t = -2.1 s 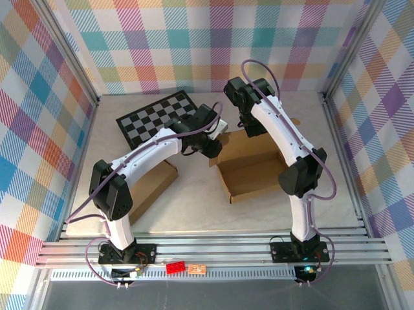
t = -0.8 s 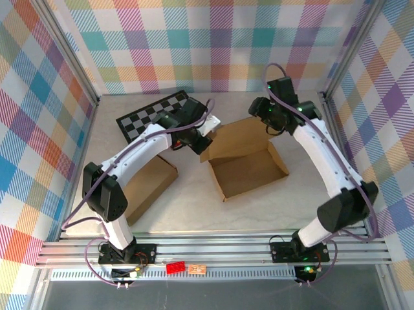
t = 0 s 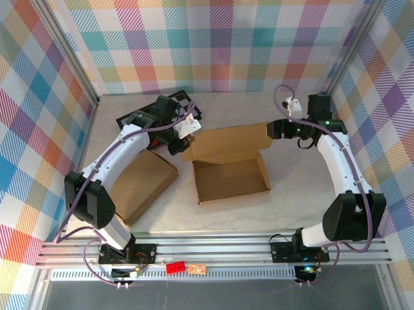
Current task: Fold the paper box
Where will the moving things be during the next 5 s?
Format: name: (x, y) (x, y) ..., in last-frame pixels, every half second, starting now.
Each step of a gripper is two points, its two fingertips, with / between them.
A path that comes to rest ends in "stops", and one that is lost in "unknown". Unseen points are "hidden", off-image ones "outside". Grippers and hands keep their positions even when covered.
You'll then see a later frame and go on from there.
brown cardboard box with hinged lid: (228, 162) (228, 161) (228, 158) (228, 155) (229, 150) (230, 144) (233, 139) (233, 144) (235, 147) (237, 149) (237, 154)
robot's left gripper: (187, 146)/(187, 146) (188, 142)/(188, 142) (188, 139)/(188, 139) (189, 136)/(189, 136) (193, 131)/(193, 131) (197, 122)/(197, 122) (202, 120)/(202, 120) (202, 125)/(202, 125) (203, 133)/(203, 133) (207, 136)/(207, 136) (209, 137)/(209, 137)
robot's right gripper: (268, 129)/(281, 126) (262, 132)/(276, 128) (264, 137)/(273, 134) (264, 138)/(269, 136) (267, 136)/(268, 136) (266, 129)/(267, 129) (265, 125)/(266, 125) (265, 133)/(265, 133) (262, 138)/(269, 139) (266, 144)/(279, 151) (270, 143)/(277, 156)

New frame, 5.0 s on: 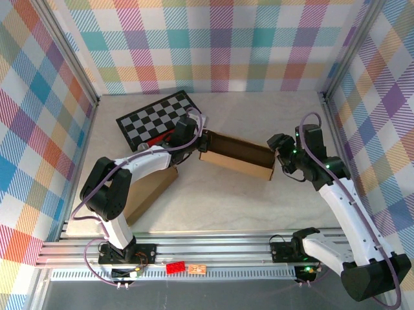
brown cardboard box with hinged lid: (237, 154) (238, 156) (242, 157) (245, 159) (244, 160) (241, 162) (241, 164) (241, 165) (240, 166) (237, 167) (233, 167)
robot's left gripper: (209, 137)/(209, 137) (210, 139)/(210, 139) (209, 143)/(210, 143) (198, 168)/(206, 169) (194, 159)/(205, 158) (199, 161)/(210, 159) (198, 162)/(209, 161) (199, 163)/(209, 161) (201, 167)/(208, 166) (193, 158)/(202, 155) (196, 162)/(204, 160)
robot's right gripper: (270, 143)/(278, 156) (259, 139)/(260, 152) (257, 148)/(257, 148) (258, 171)/(258, 172) (258, 171)/(258, 172) (258, 171)/(263, 185) (271, 152)/(283, 163) (268, 164)/(280, 171) (267, 168)/(276, 172) (265, 167)/(272, 170) (262, 167)/(269, 170)

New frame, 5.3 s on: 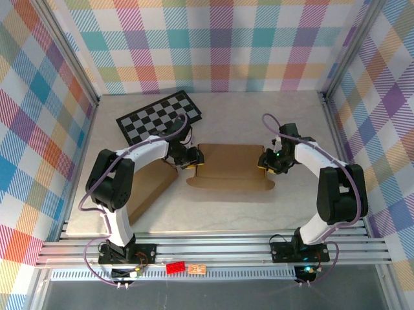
brown cardboard box with hinged lid: (230, 167) (231, 166) (232, 166) (231, 167) (230, 167) (230, 166) (230, 163) (228, 161) (225, 157) (224, 154) (223, 154)
robot's left gripper: (195, 166)/(202, 164) (197, 166)/(197, 166) (195, 166)/(195, 166) (192, 164)/(199, 162) (193, 165)/(200, 163) (197, 163)/(197, 163) (195, 164)/(195, 164) (192, 164)/(192, 164) (190, 164)/(191, 163) (188, 164)/(190, 163) (186, 162)/(191, 159)
robot's right gripper: (259, 166)/(266, 169) (255, 167)/(268, 174) (255, 162)/(268, 170) (256, 164)/(266, 171) (256, 165)/(264, 170) (254, 164)/(265, 171) (255, 158)/(269, 167) (249, 156)/(260, 166) (248, 147)/(254, 156) (243, 144)/(249, 152) (242, 145)/(247, 152)

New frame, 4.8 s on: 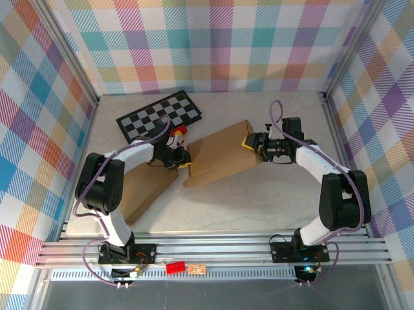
brown cardboard box with hinged lid: (223, 154) (224, 155) (224, 163) (224, 172) (227, 173) (231, 172) (235, 170) (237, 167) (236, 166) (227, 171) (217, 176)
robot's left gripper: (188, 164)/(191, 162) (188, 148)/(194, 145) (215, 139)/(223, 146) (205, 162)/(209, 178) (201, 166)/(204, 184) (207, 164)/(210, 178) (213, 161)/(216, 175) (216, 159)/(220, 172) (215, 160)/(219, 173) (206, 165)/(209, 176) (196, 171)/(198, 183)
robot's right gripper: (242, 145)/(247, 152) (244, 146)/(250, 154) (249, 156)/(252, 168) (251, 165)/(253, 177) (252, 166)/(254, 179) (256, 169)/(258, 184) (269, 157)/(273, 178) (281, 156)/(287, 177) (265, 160)/(273, 177) (266, 148)/(276, 161) (256, 150)/(267, 151)

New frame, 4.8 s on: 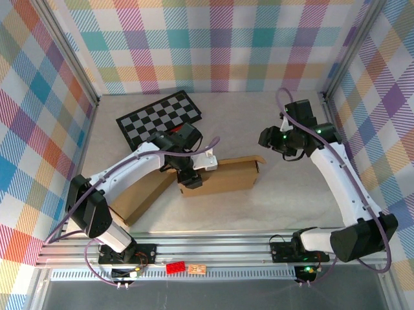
brown cardboard box with hinged lid: (217, 176) (217, 176) (217, 176) (219, 175) (221, 174) (223, 172) (224, 171) (225, 169) (225, 168) (225, 172) (223, 172)
robot's left gripper: (196, 171)/(199, 183) (196, 171)/(198, 183) (196, 170)/(198, 183) (196, 169)/(199, 181) (197, 168)/(200, 180) (198, 166)/(202, 179) (200, 167)/(204, 180) (201, 167)/(205, 179) stops
robot's right gripper: (261, 142)/(273, 146) (254, 156)/(264, 156) (258, 160)/(264, 160) (259, 159)/(264, 158) (261, 157)/(262, 157) (263, 159)/(264, 159) (263, 159)/(263, 159) (262, 156)/(262, 156) (261, 154)/(261, 154) (264, 161)/(264, 161) (262, 161)/(262, 161)

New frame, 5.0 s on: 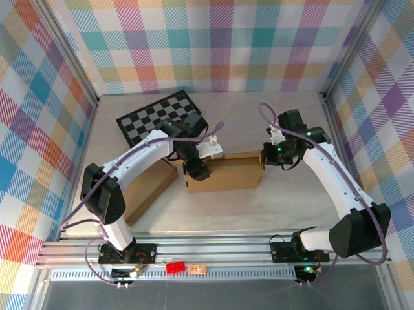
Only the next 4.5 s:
robot's left gripper: (200, 164)/(206, 176) (201, 164)/(206, 176) (201, 164)/(206, 175) (202, 162)/(207, 173) (203, 161)/(208, 173) (203, 160)/(209, 171) (204, 160)/(209, 172) (204, 158)/(212, 170) (203, 159)/(212, 174) (197, 147)/(213, 163)

